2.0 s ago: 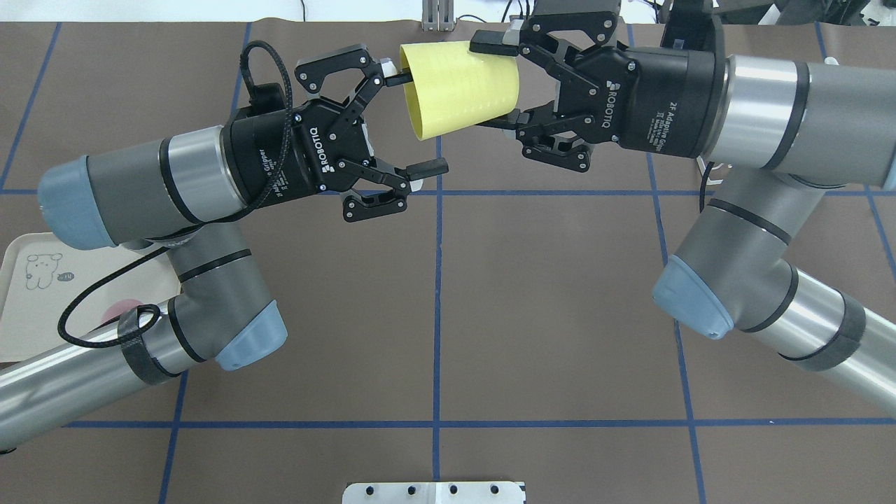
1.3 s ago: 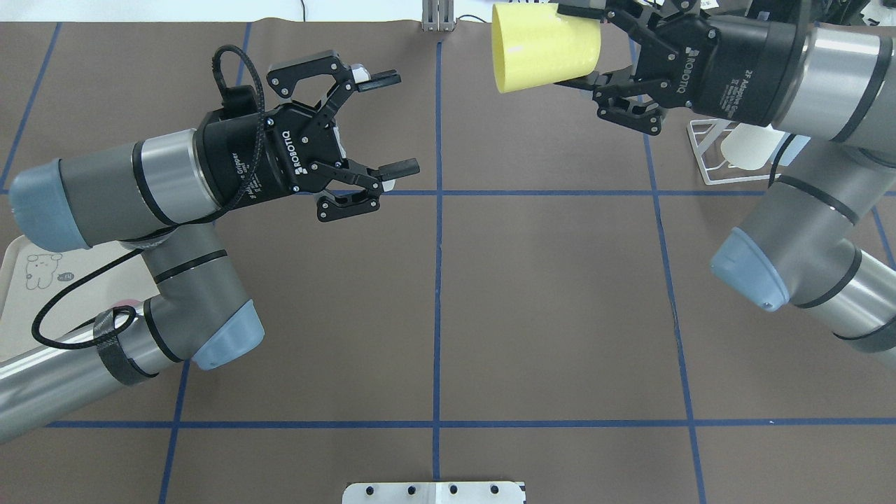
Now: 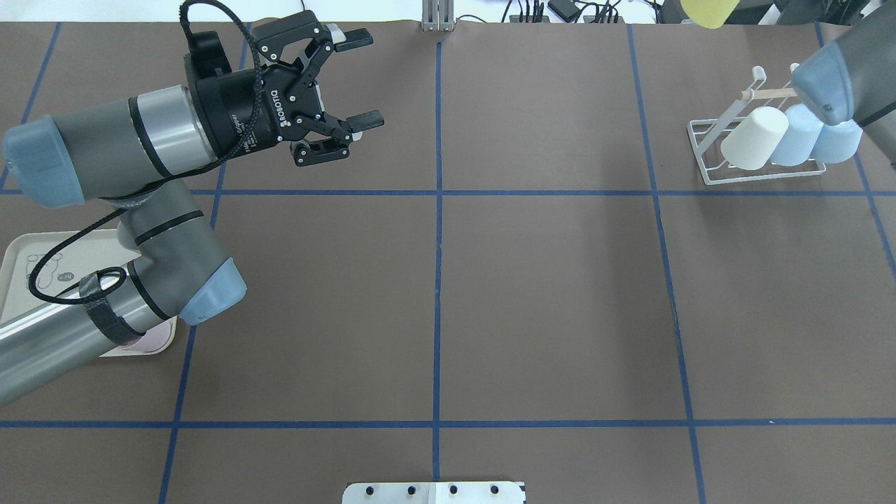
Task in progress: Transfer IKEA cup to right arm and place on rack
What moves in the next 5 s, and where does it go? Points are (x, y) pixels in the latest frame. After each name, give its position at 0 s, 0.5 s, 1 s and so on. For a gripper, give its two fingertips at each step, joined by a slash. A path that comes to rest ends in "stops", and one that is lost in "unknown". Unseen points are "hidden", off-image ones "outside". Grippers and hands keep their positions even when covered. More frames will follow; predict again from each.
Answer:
yellow cup: (713, 1) (767, 22) (774, 40) (771, 58) (757, 77) (747, 88) stops
robot's left gripper: (381, 113)/(370, 39) (382, 115)/(373, 43) (384, 117)/(375, 46) (383, 118)/(374, 47) (385, 118)/(376, 47) (376, 122)/(374, 56) (279, 146)/(308, 116) (144, 194)/(191, 194) (64, 253)/(117, 255) (76, 311)/(129, 311) (85, 329)/(136, 328)
robot's right gripper: outside (759, 6)/(794, 5) (767, 24)/(801, 23) (757, 44)/(790, 43) (750, 60)/(785, 58) (737, 51)/(784, 49) (720, 20)/(768, 28) (720, 25)/(767, 38) (721, 36)/(764, 53) (714, 25)/(755, 47) (713, 25)/(754, 47)

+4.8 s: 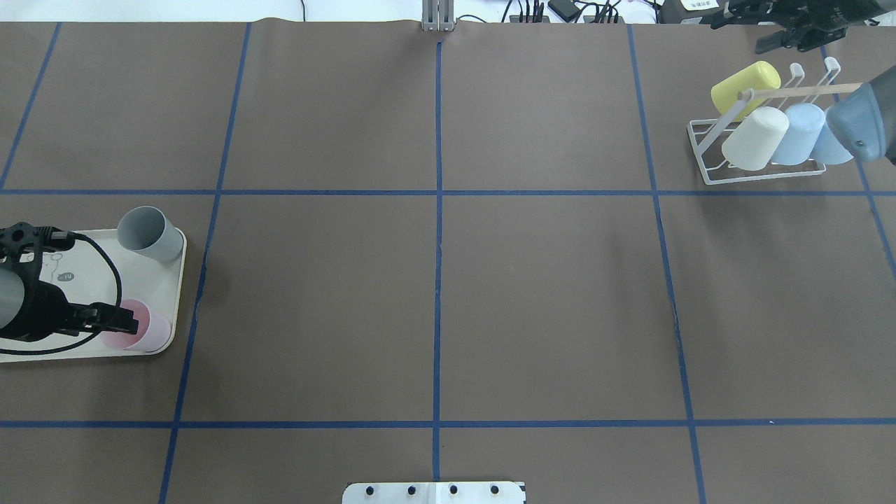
pink cup: (134, 325) (134, 325) (132, 327) (186, 283) (240, 238) (294, 193) (369, 144) (373, 119) (376, 118) (393, 125) (409, 133)
robot's left gripper: (84, 327)/(136, 326) (93, 330)/(131, 329) (105, 330)/(106, 330) (56, 290)/(58, 290) (120, 229)/(121, 229) (251, 210)/(252, 209) (351, 171)/(352, 170) (365, 143)/(365, 142) (358, 143)/(357, 141) (378, 140)/(377, 138) (402, 165)/(402, 164)
robot's right gripper: (713, 24)/(754, 47) (715, 27)/(756, 49) (716, 29)/(757, 52) (712, 27)/(753, 51) (684, 16)/(722, 53) (652, 16)/(685, 69) (609, 31)/(638, 98) (551, 44)/(574, 123) (507, 70)/(526, 150) (470, 81)/(482, 162) (454, 90)/(468, 171)

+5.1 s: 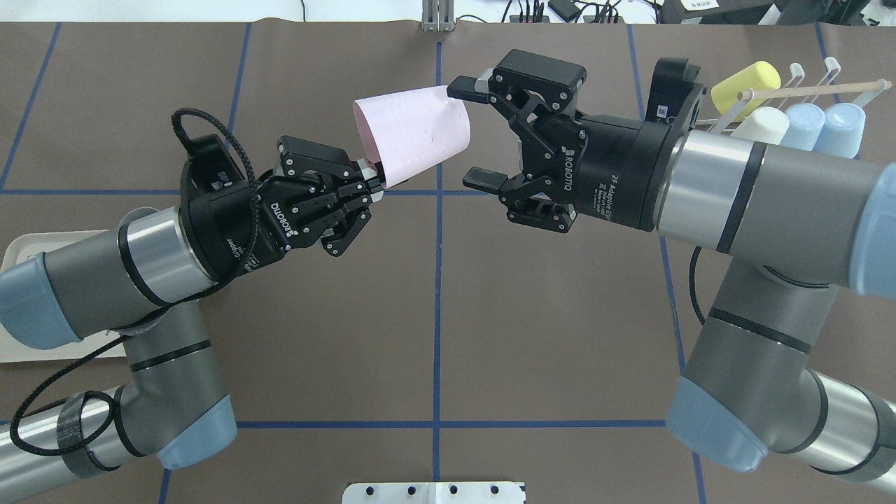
pink cup: (413, 134) (424, 151) (436, 167) (442, 176) (444, 176) (446, 175) (447, 175) (449, 174) (451, 174) (473, 157) (523, 119)
robot's left gripper: (406, 174)/(406, 172) (414, 199)/(414, 197) (426, 208)/(426, 206) (428, 208)/(427, 206) (429, 208)/(429, 206) (432, 206)/(432, 205) (434, 206)/(433, 204) (435, 205)/(434, 204) (438, 203)/(437, 201) (441, 218)/(434, 184) (426, 231)/(410, 165)
robot's right gripper: (452, 95)/(466, 176) (448, 104)/(464, 185) (449, 105)/(465, 186) (454, 107)/(468, 187) (454, 107)/(468, 187) (453, 108)/(467, 187) (453, 108)/(466, 186) (453, 108)/(466, 186) (450, 119)/(460, 176) (450, 118)/(459, 175) (515, 73)/(520, 130)

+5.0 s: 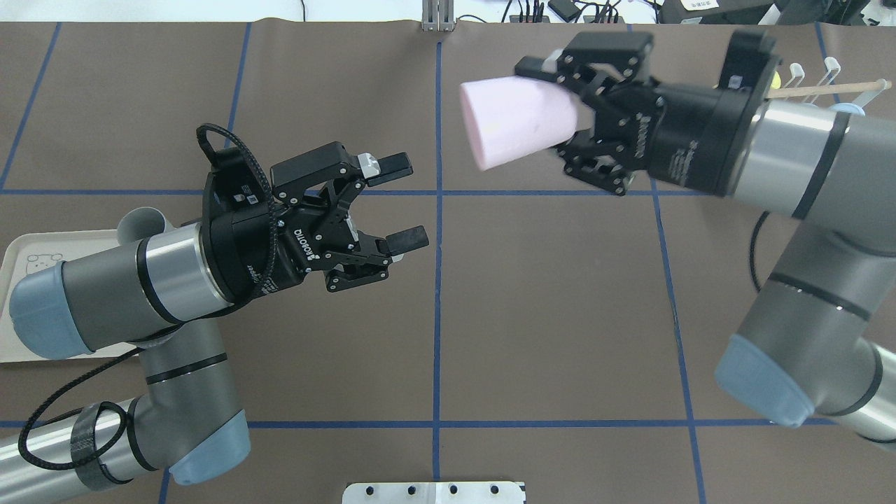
pink cup: (519, 120) (645, 73) (770, 26) (834, 26) (841, 37) (825, 44) (815, 56) (810, 63) (807, 70) (803, 75) (784, 80)
robot's right gripper: (511, 76)/(516, 133) outside/(666, 35) outside (828, 7)/(868, 0) (826, 9)/(865, 1) (805, 22)/(842, 15) (795, 34)/(832, 28) (788, 47)/(824, 40) (785, 53)/(821, 46) (776, 62)/(812, 55) (764, 54)/(813, 45)

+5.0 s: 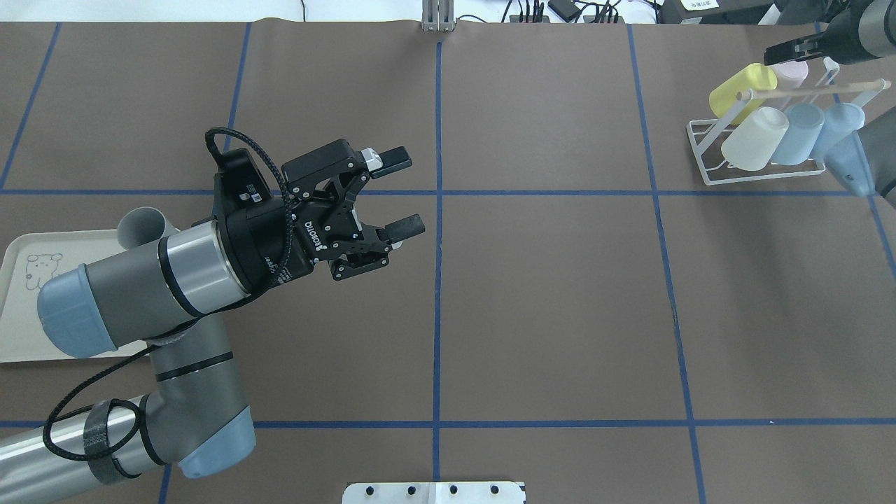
grey cup: (151, 234) (151, 234) (151, 234) (151, 234) (151, 234) (151, 234) (151, 233) (151, 232) (163, 216) (199, 167) (240, 118)
robot's left gripper: (421, 218)/(408, 157) (402, 200)/(397, 148) (310, 174)/(332, 151) (167, 161)/(211, 163) (91, 190)/(139, 202) (71, 212)/(118, 222) (91, 219)/(133, 227) (111, 217)/(145, 223) (141, 225)/(143, 226) (109, 173)/(111, 173) (205, 125)/(207, 124)
robot's right gripper: (764, 55)/(814, 46) (716, 38)/(765, 37) (679, 33)/(727, 42) (672, 51)/(718, 62) (667, 63)/(713, 73) (659, 68)/(705, 77) (658, 68)/(704, 78) (659, 70)/(705, 79) (657, 69)/(703, 79) (650, 71)/(696, 81) (581, 76)/(623, 99)

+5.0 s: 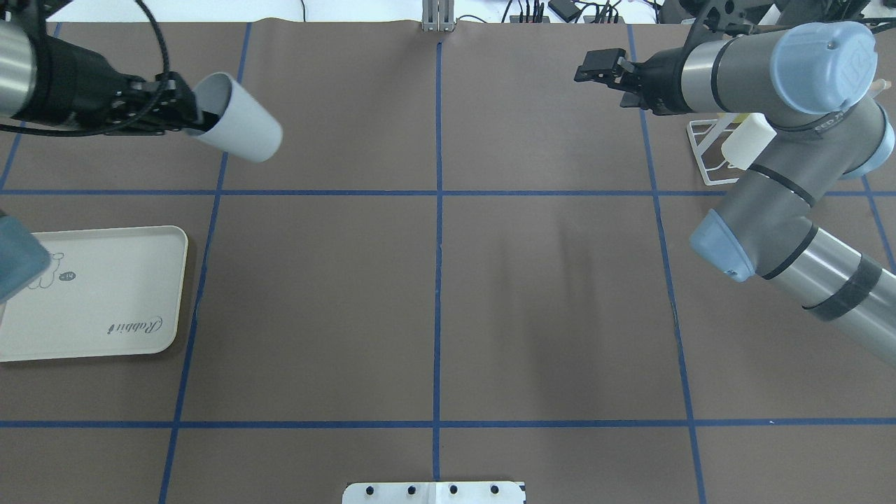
grey cup: (235, 119) (375, 94) (410, 73) (442, 53) (458, 36) (470, 32) (482, 28) (484, 26) (487, 28) (510, 26) (607, 0)
robot's left gripper: (200, 125)/(202, 124) (364, 115)/(365, 113) (427, 99)/(427, 96) (445, 86)/(444, 83) (459, 74)/(458, 70) (468, 68)/(467, 64) (479, 62)/(479, 59) (483, 60)/(482, 57) (485, 64)/(482, 50) (469, 101)/(451, 11) (450, 109)/(433, 21)
robot's right gripper: (583, 77)/(626, 99) (523, 50)/(554, 104) outside/(527, 55) outside/(519, 48) outside/(517, 51) outside/(513, 56) outside/(510, 62) outside/(507, 62) outside/(503, 59) outside/(519, 56) outside/(621, 4)

